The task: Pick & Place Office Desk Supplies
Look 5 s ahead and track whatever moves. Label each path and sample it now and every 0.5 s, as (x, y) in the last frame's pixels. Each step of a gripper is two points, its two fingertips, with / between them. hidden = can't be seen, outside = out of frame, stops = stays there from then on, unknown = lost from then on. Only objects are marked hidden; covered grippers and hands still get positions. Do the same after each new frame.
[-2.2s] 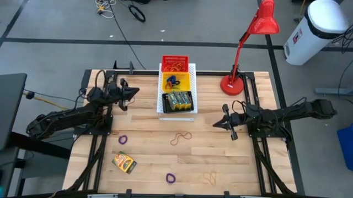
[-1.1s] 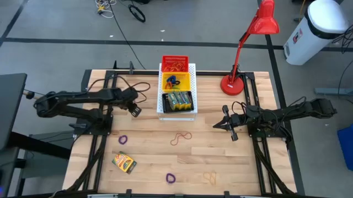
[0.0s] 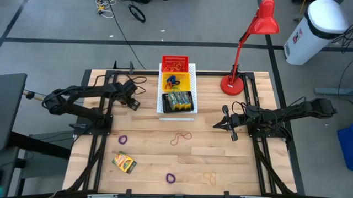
red rubber band: hidden hidden hidden hidden hidden hidden (171, 50) (173, 53) (175, 64) stops
robot's left gripper: (129, 101)/(133, 104) (130, 102)/(131, 103) (137, 87)/(137, 87) (151, 58)/(151, 58) (163, 51)/(163, 51) (166, 47)/(166, 48) (168, 48)/(168, 48) (171, 47)/(171, 47) (175, 56)/(176, 57) (166, 56)/(169, 60) (165, 76)/(165, 77)

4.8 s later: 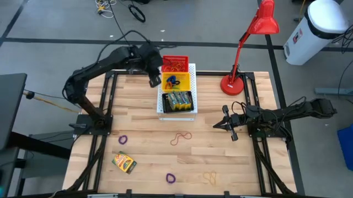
purple hair tie: (123, 140) (123, 140) (123, 140) (123, 140) (123, 140) hidden hidden hidden hidden (152, 81) (160, 72)
robot's left gripper: (159, 71)/(160, 74) (165, 76)/(166, 77) (151, 93)/(151, 93) (135, 115)/(136, 115) (128, 133)/(129, 135) (125, 138)/(128, 142) (124, 141)/(126, 144) (129, 138)/(129, 138) (135, 111)/(135, 111) (151, 81)/(151, 82) (159, 73)/(159, 74)

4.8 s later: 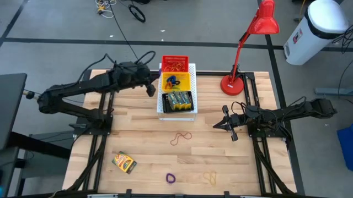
purple hair tie: (160, 72) (159, 73) (160, 75) (162, 75) (167, 78) (171, 82) (173, 85) stops
robot's left gripper: (159, 75)/(159, 75) (158, 75)/(158, 75) (156, 76)/(155, 76) (161, 75)/(161, 76) (166, 78)/(166, 78) (168, 76)/(169, 79) (157, 83)/(157, 86) (145, 109)/(145, 109) (149, 122)/(149, 122) (146, 125)/(146, 126) (146, 127)/(146, 127)

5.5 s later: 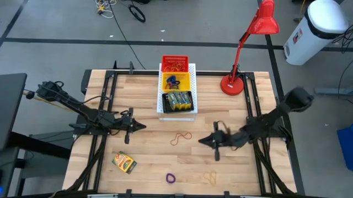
red rubber band: (181, 138) (181, 138) (181, 139) (180, 140) (180, 139) (183, 115) (181, 77) (170, 57) (171, 61) (173, 64) (173, 65)
robot's right gripper: (199, 141)/(199, 140) (184, 144)/(185, 139) (181, 138)/(183, 133) (183, 137)/(183, 136) (184, 139)/(185, 139) (188, 115)/(188, 115) (182, 66)/(182, 66) (173, 53)/(173, 53) (174, 56)/(174, 56) (172, 60)/(174, 57) (174, 61)/(178, 55)

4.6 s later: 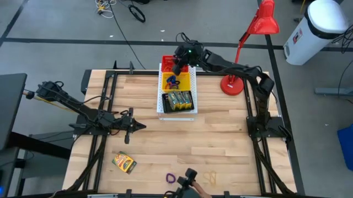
robot's left gripper: (146, 127)/(146, 127) (146, 127)/(146, 127) (146, 127)/(146, 127) (146, 125)/(146, 125) (147, 138)/(147, 138) (139, 159)/(138, 164) (136, 172)/(134, 177) (132, 167)/(132, 174) (132, 165)/(132, 170) (126, 164)/(126, 165) (125, 163)/(126, 165)
robot's right gripper: (172, 60)/(174, 56) (174, 62)/(179, 55) (173, 58)/(180, 55) (187, 69)/(188, 67) (205, 97)/(205, 96) (204, 115)/(204, 115) stops

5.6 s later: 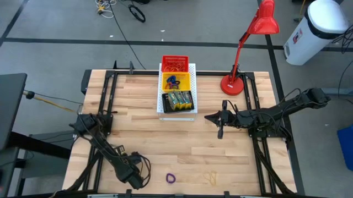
yellow and green crayon box: hidden hidden (120, 159) (119, 157) (119, 155) (119, 154) (117, 153) (115, 152) hidden hidden (129, 152)
robot's left gripper: (122, 160)/(123, 162) (118, 154)/(118, 154) (127, 152)/(127, 153) (135, 153)/(137, 158) (129, 155)/(131, 159) (127, 153)/(129, 158) (125, 154)/(127, 159) (119, 154)/(119, 154) (118, 151)/(118, 151) (121, 149)/(121, 149) (122, 149)/(122, 149)

